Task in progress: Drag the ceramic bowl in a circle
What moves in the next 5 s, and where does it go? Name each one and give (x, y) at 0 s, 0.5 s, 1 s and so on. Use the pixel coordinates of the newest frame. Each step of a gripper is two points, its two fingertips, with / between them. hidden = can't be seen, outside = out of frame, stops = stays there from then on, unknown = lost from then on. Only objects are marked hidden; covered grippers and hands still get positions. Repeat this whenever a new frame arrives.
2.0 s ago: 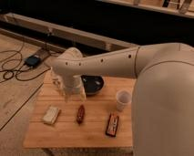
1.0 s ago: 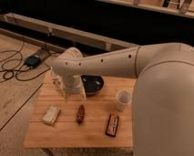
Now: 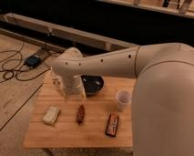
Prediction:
black ceramic bowl: (91, 84) (91, 84) (91, 84) (91, 84) (91, 84) (91, 84) (90, 84) (91, 84) (88, 86) (81, 88) (87, 94)
robot's right gripper: (67, 103)/(86, 101) (70, 102)/(88, 99) (76, 98)/(93, 93) (78, 95)/(93, 90) (80, 93)/(93, 87) (75, 94)/(88, 87) (75, 94)/(86, 87) (78, 91)/(80, 90) (75, 92)/(76, 91) (68, 95)/(69, 95) (66, 100)/(67, 100)

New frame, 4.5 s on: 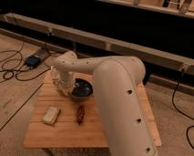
black ceramic bowl: (81, 88) (87, 94) (93, 100) (100, 98) (99, 92) (98, 85) (89, 83) (83, 85) (83, 92) (92, 97) (101, 94)
robot's right gripper: (68, 95)/(69, 95) (66, 100)/(67, 100) (76, 104)/(77, 104) (87, 101)/(88, 100) (91, 95)/(92, 95) (86, 90)/(87, 89) (77, 88)/(78, 88) (69, 91)/(70, 90) (68, 98)/(69, 98) (78, 103)/(79, 102) (88, 98)/(89, 98)

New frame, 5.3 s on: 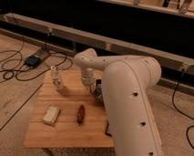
black ceramic bowl: (104, 90) (103, 85) hidden (88, 82) (85, 84) (86, 85) (87, 85) (89, 86) (90, 86) (89, 86) (88, 87)
robot's right gripper: (90, 94)/(91, 94) (89, 91)/(90, 90) (84, 88)/(85, 87) (76, 88)/(77, 87) (71, 91)/(72, 91) (72, 93)/(73, 93) (73, 94)/(74, 93) (76, 94)/(77, 93) (74, 95)/(83, 90) (71, 96)/(86, 87) (71, 94)/(87, 86)

